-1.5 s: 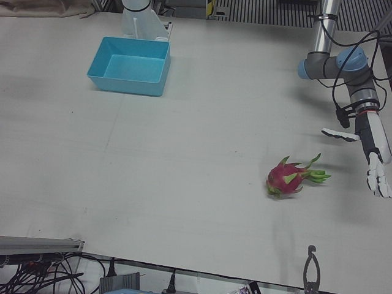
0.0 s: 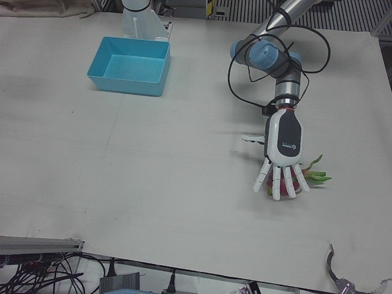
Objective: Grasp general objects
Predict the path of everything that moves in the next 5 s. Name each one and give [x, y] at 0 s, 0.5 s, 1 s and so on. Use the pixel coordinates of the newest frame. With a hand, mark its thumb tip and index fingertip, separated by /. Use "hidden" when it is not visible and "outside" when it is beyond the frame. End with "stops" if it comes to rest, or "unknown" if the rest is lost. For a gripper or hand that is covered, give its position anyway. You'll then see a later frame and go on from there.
pink dragon fruit: [293, 177] [293, 177] [293, 177] [293, 177] [293, 177] [294, 179] [292, 177] [290, 176] [274, 168] [237, 150] [203, 132]
five-fingered robot hand: [242, 137]/[255, 190] [247, 144]/[268, 196] [251, 149]/[276, 201] [254, 154]/[281, 205] [257, 158]/[285, 208] [258, 159]/[286, 208] [261, 164]/[283, 202] [263, 169]/[281, 196] [250, 163]/[263, 186] [217, 141]/[222, 167] [191, 116]/[183, 142]

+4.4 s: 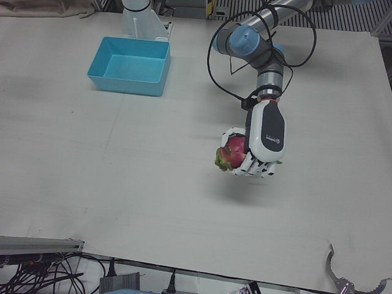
pink dragon fruit: [244, 154] [210, 136] [195, 112] [186, 87] [173, 66] [153, 51] [133, 37] [119, 27] [109, 22] [106, 26] [114, 45]
five-fingered robot hand: [222, 146]/[230, 172] [196, 121]/[191, 147] [187, 96]/[176, 117] [181, 71]/[166, 87] [170, 49]/[153, 63] [151, 34]/[133, 46] [132, 18]/[114, 29] [117, 9]/[100, 20] [107, 4]/[89, 15] [104, 0]/[80, 14] [112, 0]/[73, 18]

